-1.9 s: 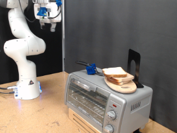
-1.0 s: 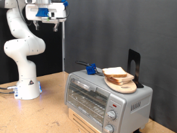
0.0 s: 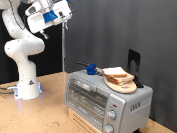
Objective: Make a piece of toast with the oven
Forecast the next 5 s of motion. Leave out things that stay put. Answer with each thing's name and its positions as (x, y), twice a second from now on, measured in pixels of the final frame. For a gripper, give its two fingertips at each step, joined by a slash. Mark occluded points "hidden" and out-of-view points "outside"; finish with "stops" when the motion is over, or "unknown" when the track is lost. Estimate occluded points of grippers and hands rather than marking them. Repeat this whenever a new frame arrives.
glass oven door with handle: (86, 99) (86, 99) (86, 99) (86, 99) (86, 99) (86, 99) (86, 99) (86, 99) (83, 102) (80, 104) (79, 105)
gripper: (49, 38)/(65, 31) (54, 42)/(68, 33) (56, 43)/(69, 32) (60, 54)/(73, 44) (63, 64)/(76, 55) (62, 68)/(75, 59) (61, 81)/(75, 73) (61, 86)/(75, 78) (55, 91)/(71, 84) (48, 101)/(65, 94) (46, 104)/(62, 96)

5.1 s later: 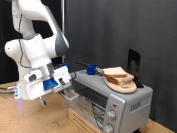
glass oven door with handle: (79, 105) (80, 104) (78, 107) (77, 108) (77, 109) (76, 109) (76, 110) (75, 112) (74, 113) (69, 122) (67, 126)
gripper: (46, 104)/(63, 96) (48, 100)/(64, 92) (44, 99)/(61, 91) (40, 106)/(58, 100) (40, 109)/(58, 102) (42, 106)/(60, 98) (39, 106)/(57, 99) (37, 108)/(55, 102) (36, 109)/(54, 102) (31, 113)/(49, 107) (25, 124)/(45, 120)

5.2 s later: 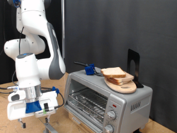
gripper: (26, 127)/(46, 122) (30, 125)/(49, 118) (40, 107)/(56, 96) (41, 89)/(56, 77) (45, 84)/(60, 71) (48, 67)/(59, 57) (55, 60)/(64, 50) (67, 43)/(74, 37) (72, 40)/(78, 34) (78, 35)/(82, 30) (79, 35)/(84, 29)

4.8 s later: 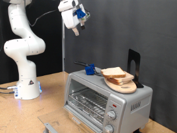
spatula with blue grip block: (91, 69) (91, 69) (91, 69) (91, 69) (91, 69) (91, 69) (91, 69) (91, 69) (91, 69) (90, 66) (88, 58)
gripper: (78, 35)/(83, 30) (81, 37)/(85, 31) (83, 47)/(87, 42) (84, 57)/(88, 52) (86, 65)/(89, 60) (88, 70)/(90, 65) (89, 71)/(91, 66) (89, 72)/(91, 67) (89, 71)/(91, 68) (88, 69)/(90, 66) (86, 60)/(88, 56)

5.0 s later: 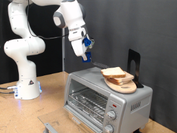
spatula with blue grip block: (88, 58) (88, 60) (89, 66) (89, 69) (89, 69) (90, 69) (90, 69) (90, 69) (90, 69) (90, 69) (90, 67)
gripper: (86, 60)/(88, 56) (86, 61)/(88, 58) (87, 68)/(88, 64) (87, 71)/(89, 68) (87, 72)/(90, 66) (88, 71)/(90, 64) (87, 71)/(89, 65) (88, 71)/(90, 65) (88, 71)/(89, 65) stops

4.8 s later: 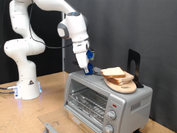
spatula with blue grip block: (90, 69) (90, 65) (89, 61) (89, 57) (91, 54) (80, 52) (66, 56) (63, 58) (68, 62) (75, 66) (80, 67)
gripper: (87, 72)/(89, 66) (87, 71)/(88, 67) (87, 69)/(88, 65) (85, 60)/(86, 56) (86, 57)/(88, 53) (75, 55)/(78, 50) (61, 58)/(65, 54) (56, 61)/(61, 56) (62, 65)/(67, 60) (70, 69)/(74, 64) (74, 70)/(79, 66)

